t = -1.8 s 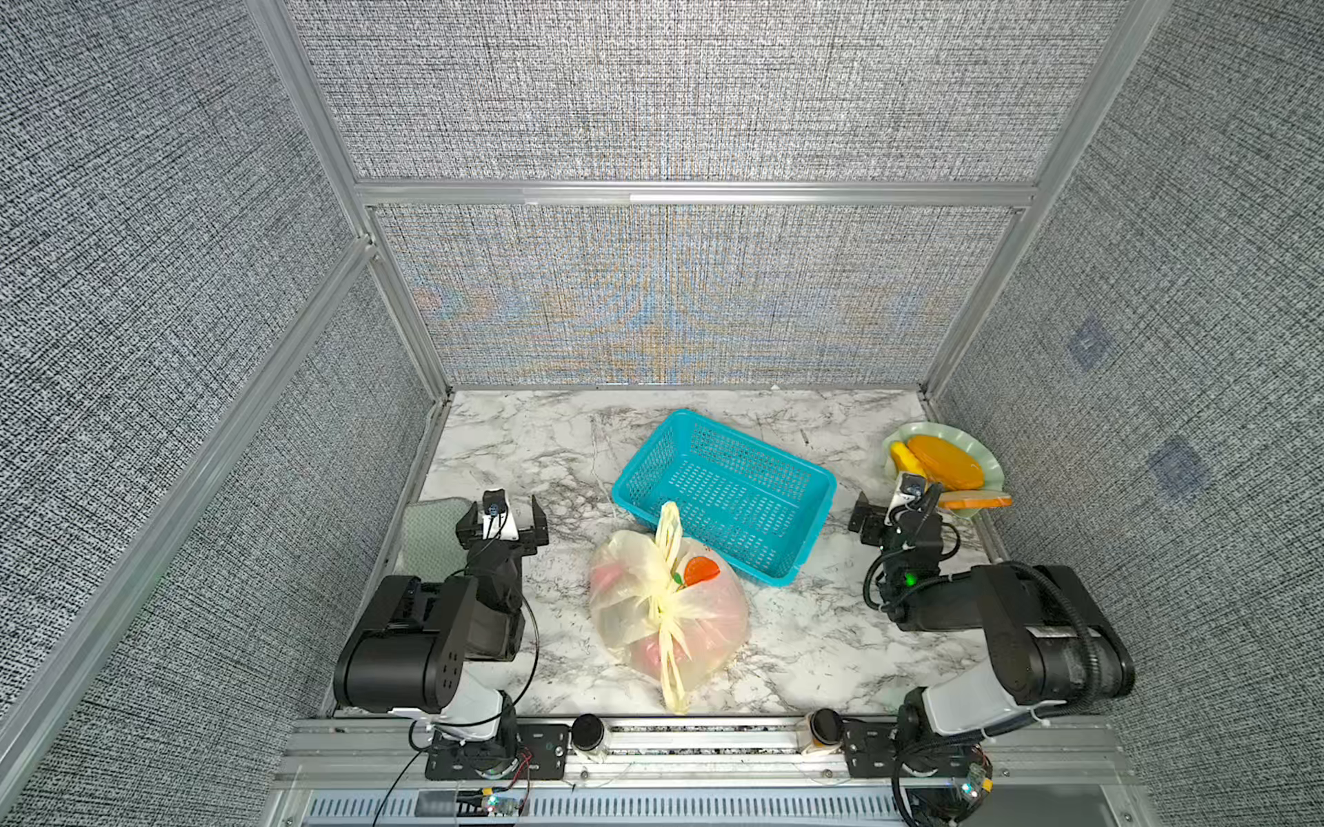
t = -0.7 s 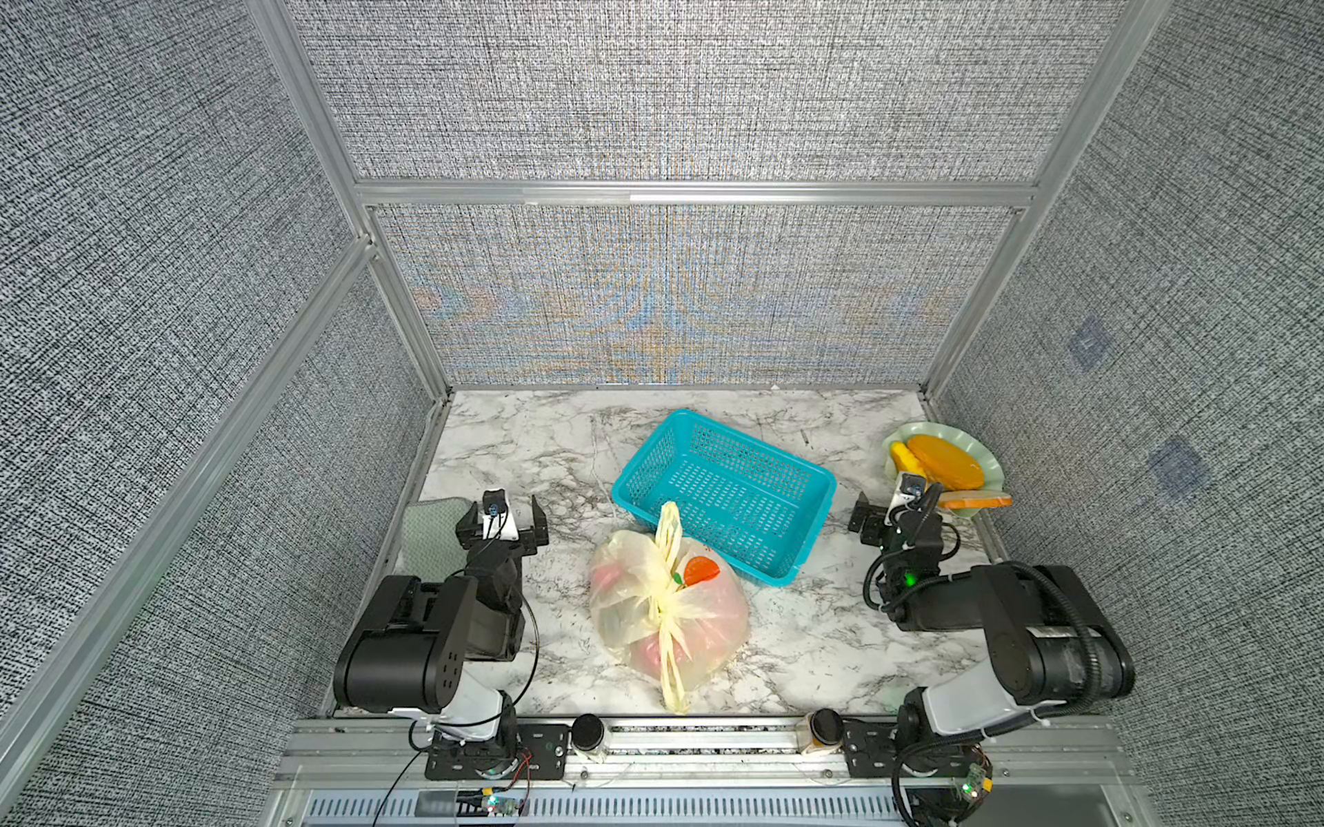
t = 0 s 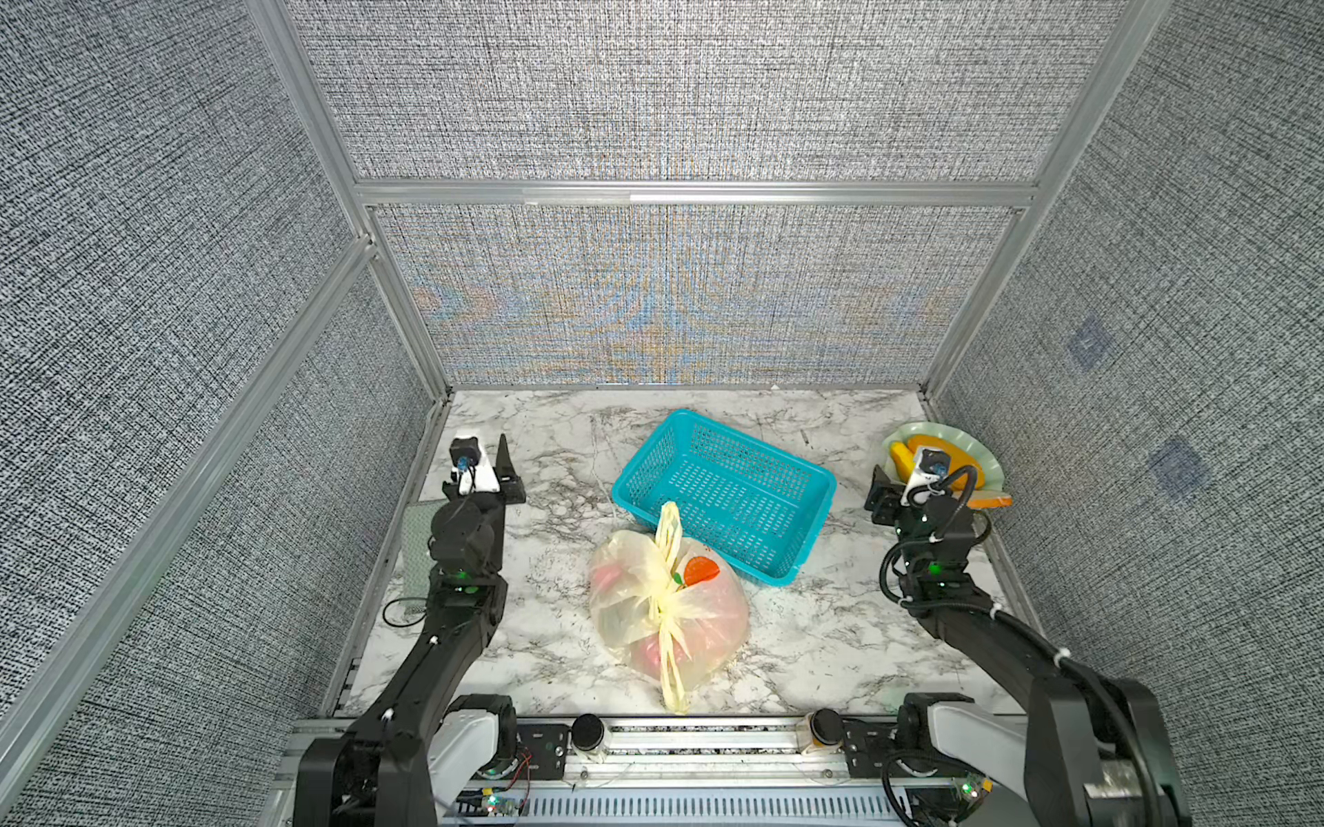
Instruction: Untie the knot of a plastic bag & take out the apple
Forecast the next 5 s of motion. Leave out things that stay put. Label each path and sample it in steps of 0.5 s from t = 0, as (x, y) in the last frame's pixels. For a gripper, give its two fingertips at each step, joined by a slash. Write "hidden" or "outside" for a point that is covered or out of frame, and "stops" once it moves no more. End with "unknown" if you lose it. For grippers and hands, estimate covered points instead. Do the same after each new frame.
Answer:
robot's left gripper: (480, 439)/(503, 437) (589, 473)/(603, 477) (648, 581)/(664, 591) (638, 585)/(660, 595) (647, 588)/(648, 588) (616, 555)/(617, 555) (584, 542)/(585, 542) (591, 515)/(617, 521) (618, 536)/(649, 550) (610, 549)/(613, 550) (580, 529)/(583, 529)
robot's right gripper: (876, 468)/(917, 473) (743, 520)/(769, 499) (683, 600)/(704, 563) (678, 606)/(698, 567) (684, 585)/(685, 582) (718, 565)/(718, 565) (765, 550)/(772, 545) (680, 568)/(703, 527) (667, 590)/(689, 545) (691, 561)/(691, 561) (735, 573)/(735, 573)

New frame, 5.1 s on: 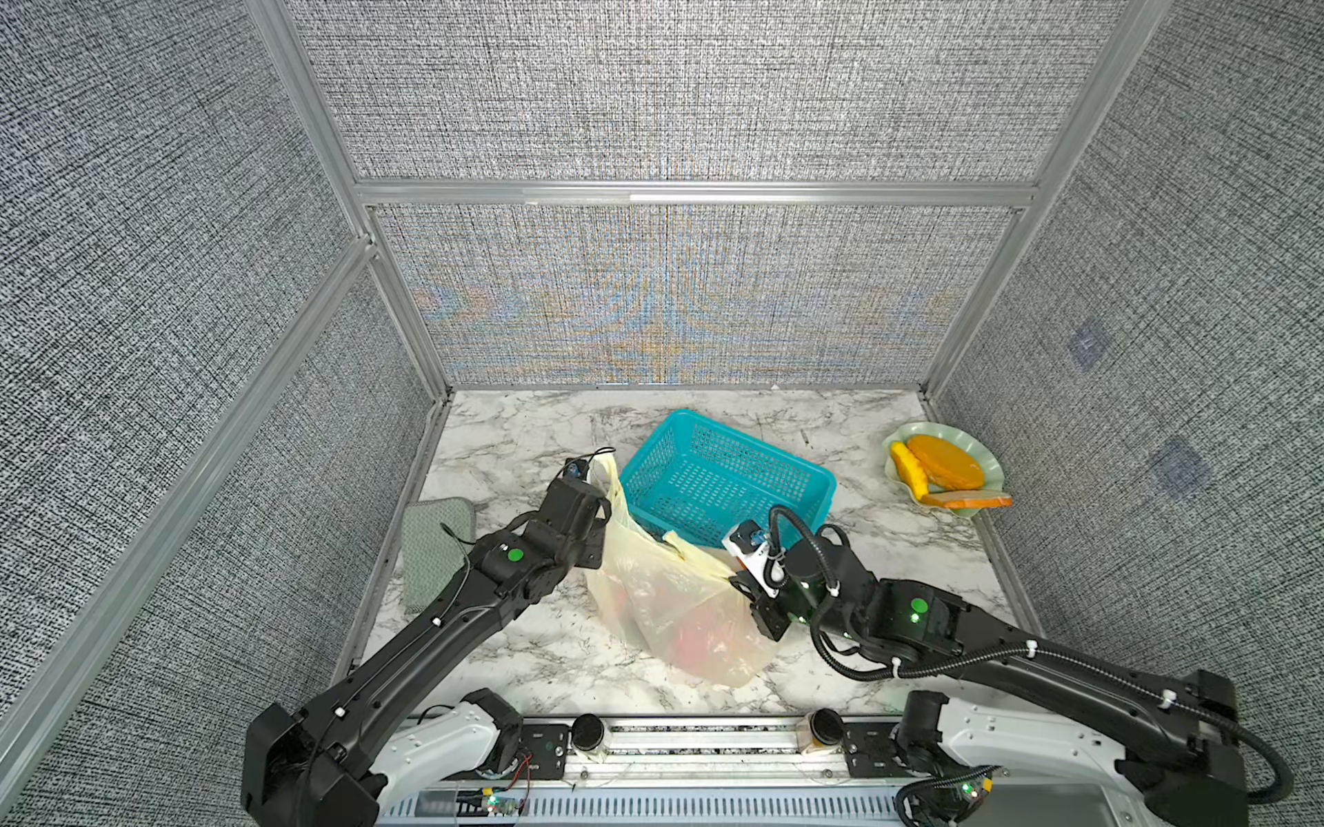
translucent yellow plastic bag: (674, 591) (671, 589) (666, 587) (659, 585) (660, 592) (666, 587) (676, 564) (676, 564) (676, 564) (672, 566) (669, 574)
teal plastic basket: (724, 494) (724, 494) (724, 494) (724, 494) (724, 494) (724, 494) (732, 486) (739, 480) stops
red apple: hidden hidden hidden (658, 598) hidden hidden hidden hidden hidden (689, 575) (695, 584)
red apple: hidden hidden hidden (641, 579) (647, 579) (648, 563) (648, 542) (655, 542) (662, 542) (666, 551) (663, 562)
robot's left gripper: (581, 527)/(583, 527) (582, 514)/(583, 514) (582, 482)/(583, 482) (571, 479)/(592, 482) (656, 533)/(657, 533) (646, 566)/(647, 566) (619, 583)/(620, 583) (633, 555)/(634, 556) (665, 519)/(666, 519) (649, 508)/(650, 508) (619, 522)/(620, 522)
robot's right gripper: (731, 581)/(732, 580) (713, 656)/(718, 629) (719, 539)/(737, 518) (653, 553)/(675, 527) (669, 566)/(681, 554) (705, 525)/(706, 524) (739, 488)/(740, 488) (697, 507)/(714, 493) (666, 517)/(673, 512) (696, 578)/(703, 573) (722, 624)/(729, 619)

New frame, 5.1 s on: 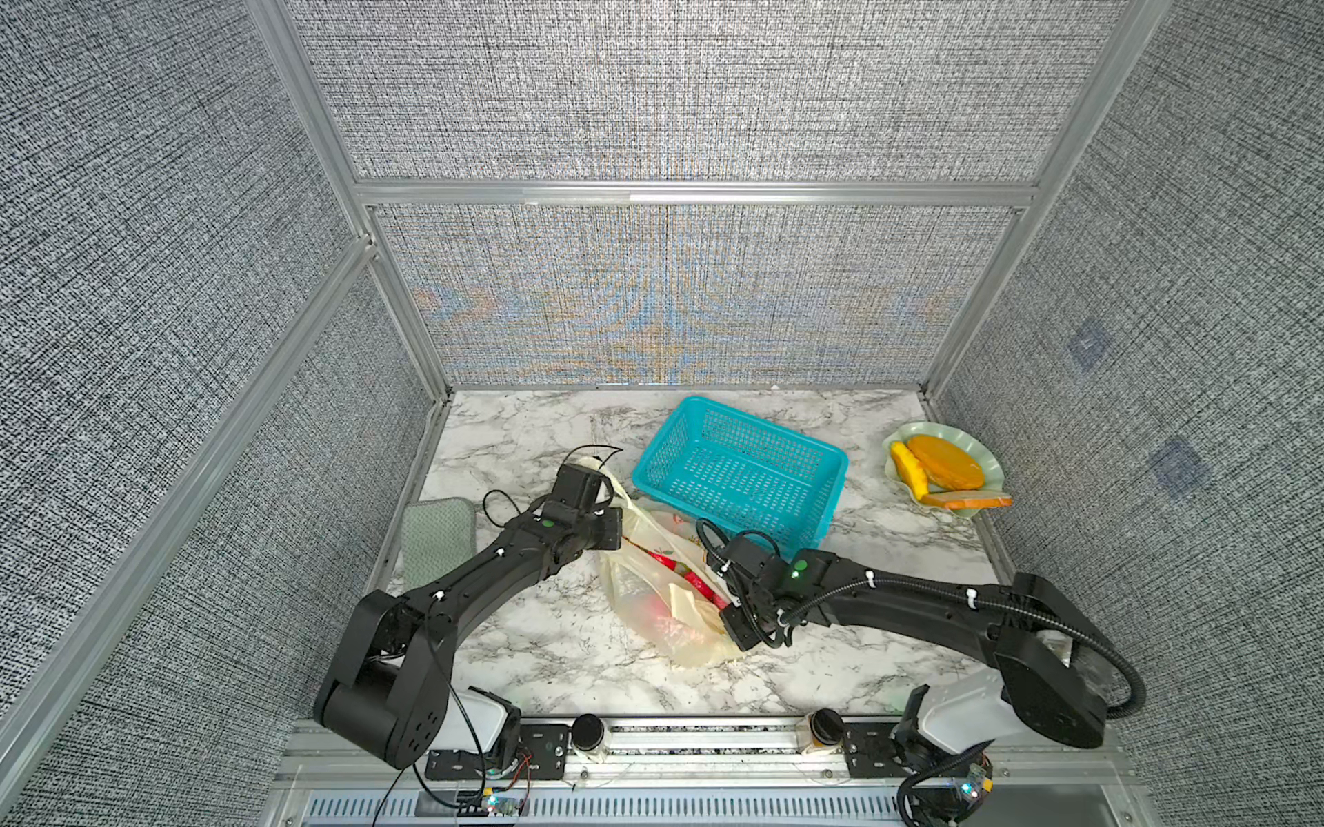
translucent yellow plastic bag: (668, 577) (661, 568) (650, 548) (651, 548) (648, 553) (655, 559) stops
red apple: (697, 587) (683, 562) (660, 542) (660, 544) (658, 544) hidden (660, 546) stops
green apple: (685, 569) (669, 548) (645, 523) (643, 521) (645, 528) hidden (645, 531) stops
red apple: (662, 564) (646, 553) (625, 540) stops
robot's right gripper: (731, 631)/(738, 627) (715, 586)/(726, 580) (681, 532)/(693, 522) (646, 543)/(656, 534) (684, 606)/(692, 598) (713, 644)/(721, 638) (661, 580)/(665, 575) (655, 531)/(656, 531) (647, 505)/(665, 494) (652, 542)/(671, 528) (646, 548)/(667, 533)

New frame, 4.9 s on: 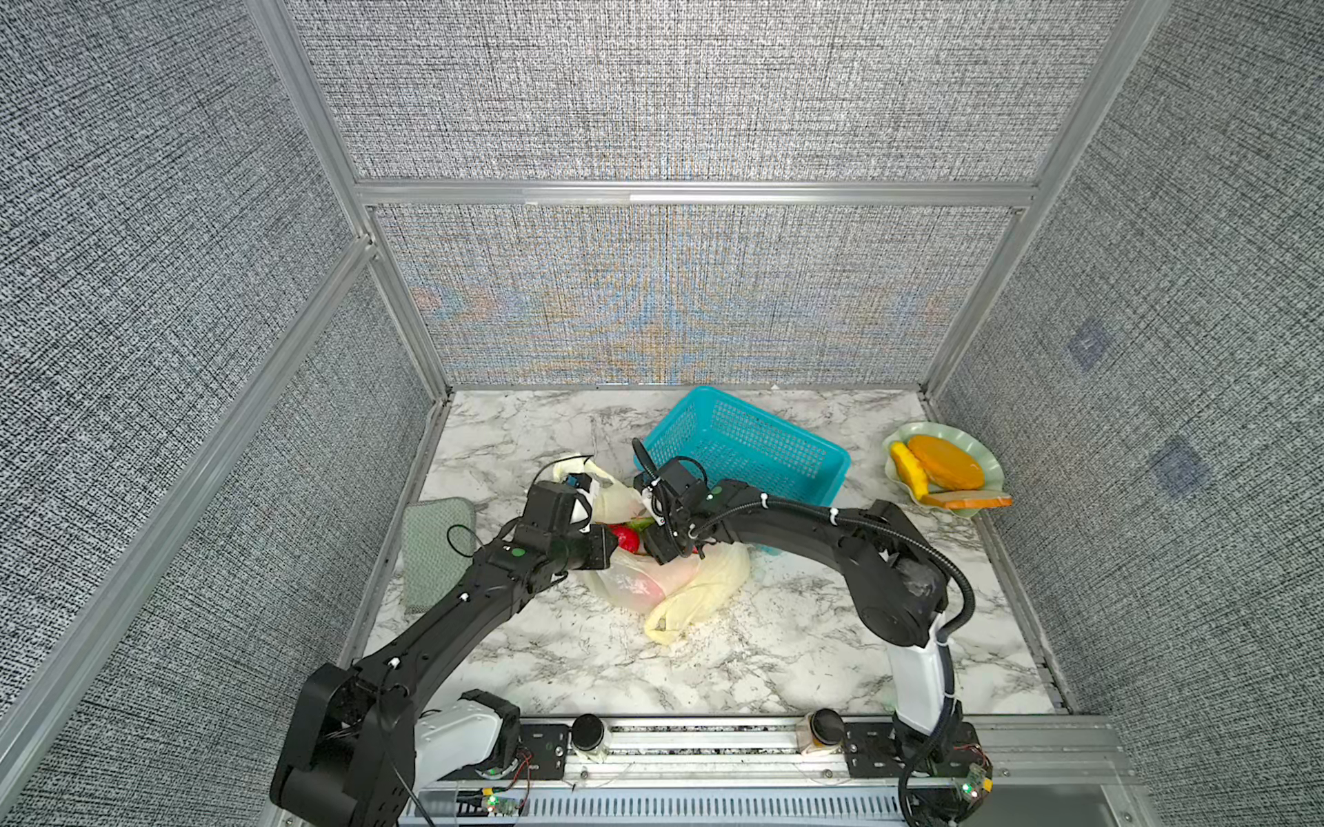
red apple: (662, 546) (664, 527) (720, 475) hidden (765, 492) hidden hidden hidden (765, 484) hidden (768, 484)
green apple: (643, 527) (642, 524) (644, 522) (645, 521) (645, 521) (645, 521) (645, 521) hidden hidden (648, 507) (742, 458)
robot's left gripper: (610, 541)/(618, 541) (609, 541)/(617, 541) (609, 540)/(617, 540) (617, 523)/(633, 526) (563, 500)/(588, 500) (549, 510)/(581, 508) (571, 508)/(575, 508) (577, 515)/(582, 515) (580, 515)/(584, 515) (573, 513)/(588, 512) (564, 510)/(587, 509)
robot's right gripper: (646, 547)/(668, 532) (656, 530)/(669, 521) (712, 464)/(727, 458) (748, 472)/(763, 469) (746, 476)/(776, 469) (670, 528)/(683, 516) (627, 528)/(647, 515) (621, 509)/(657, 491) (622, 509)/(651, 496) (639, 500)/(658, 490) (735, 454)/(758, 447)

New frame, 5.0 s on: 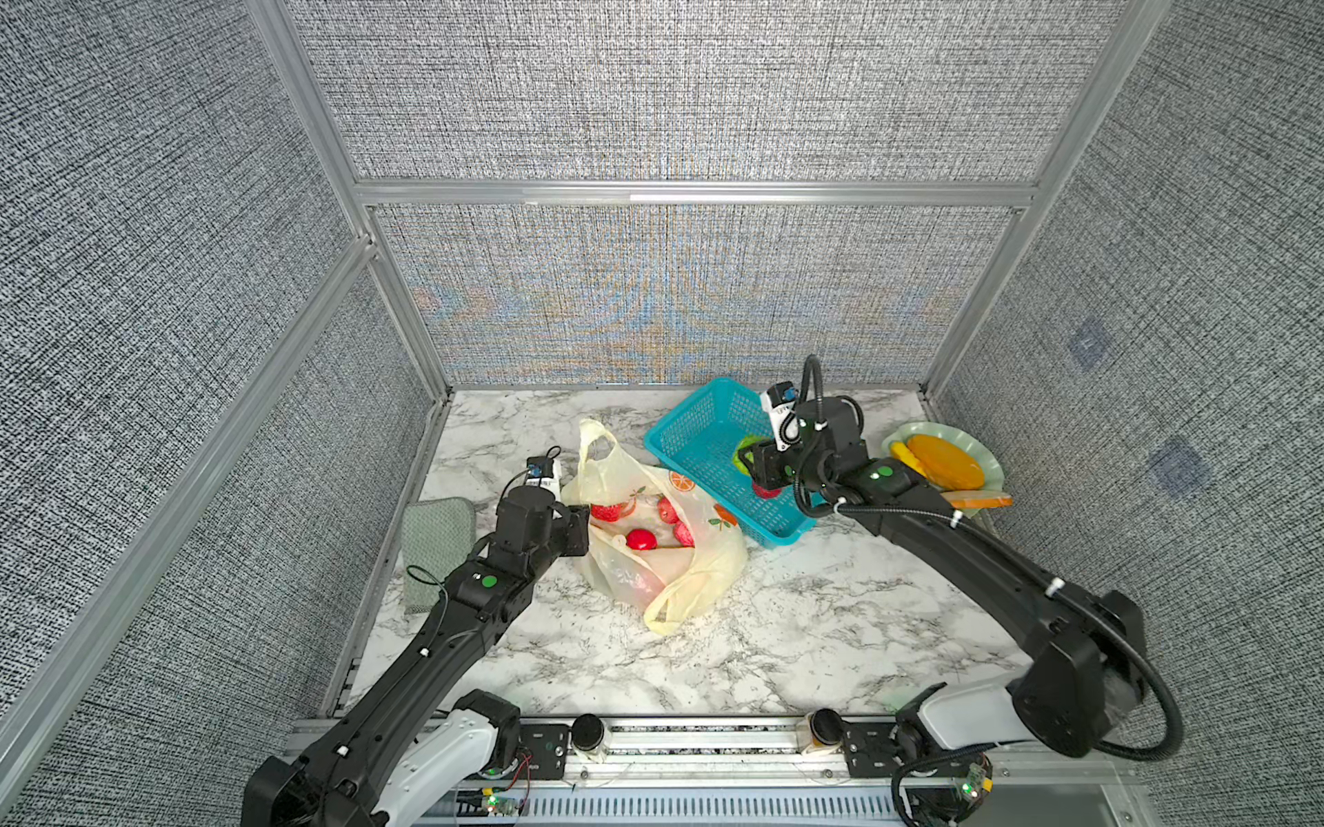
red apple: (768, 484) hidden hidden (769, 457) (766, 457) (765, 457) (765, 457) hidden hidden (765, 457) (765, 457)
green apple: (749, 455) hidden (790, 502) hidden (799, 486) (799, 486) (799, 486) hidden hidden (799, 486) (799, 486)
red apple: (641, 540) (643, 540) (643, 540) (643, 540) (643, 540) (650, 529) hidden (770, 502) stops
robot's left gripper: (564, 509)/(588, 508) (558, 502)/(587, 499) (555, 506)/(582, 503) (555, 504)/(582, 501) (555, 506)/(582, 503) (554, 508)/(581, 505) (553, 506)/(582, 503) (554, 511)/(582, 508) (547, 528)/(566, 525) stops
robot's right gripper: (742, 453)/(766, 446) (762, 482)/(788, 476) (721, 468)/(756, 452) (633, 531)/(657, 510) (628, 541)/(655, 520) (640, 523)/(657, 509) (744, 463)/(766, 456) (749, 480)/(783, 469) (637, 525)/(648, 514) (594, 538)/(618, 517) (592, 569)/(625, 536)

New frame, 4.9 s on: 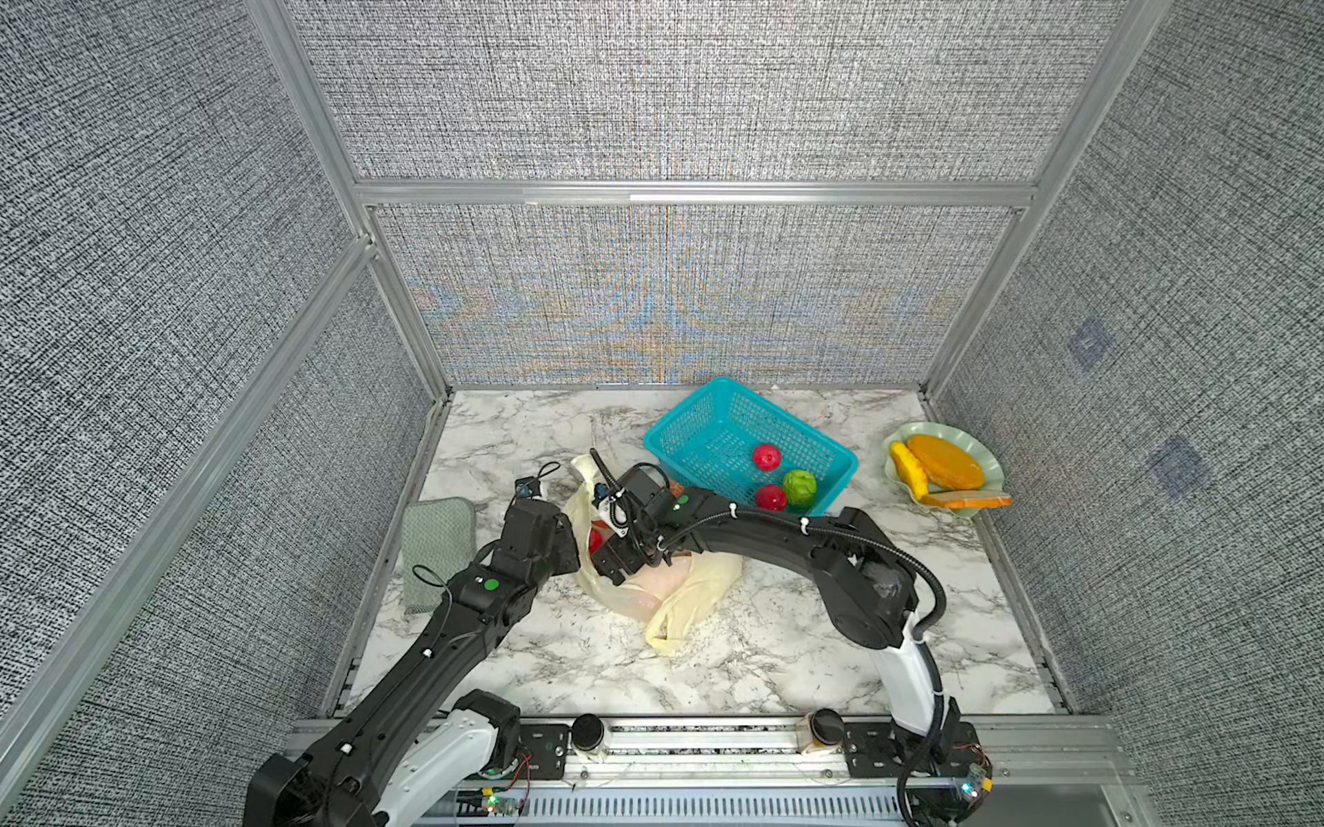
red-yellow apple: hidden hidden (633, 533) (634, 531) (635, 529) (635, 532) (633, 535) (631, 534) (631, 529) (654, 496) hidden
robot's left gripper: (550, 537)/(569, 534) (551, 534)/(570, 531) (552, 531)/(570, 527) (552, 530)/(571, 527) (552, 531)/(572, 528) (560, 520)/(582, 517) (565, 511)/(591, 508) (565, 515)/(592, 513) (565, 517)/(591, 515) stops
robot's right gripper: (595, 569)/(628, 536) (593, 547)/(629, 514) (577, 515)/(613, 486) (596, 515)/(617, 498) (634, 495)/(652, 479) (643, 529)/(651, 520) (613, 530)/(634, 512) (621, 538)/(645, 518) (615, 523)/(636, 505) (637, 502)/(647, 494) (752, 460)/(766, 456)

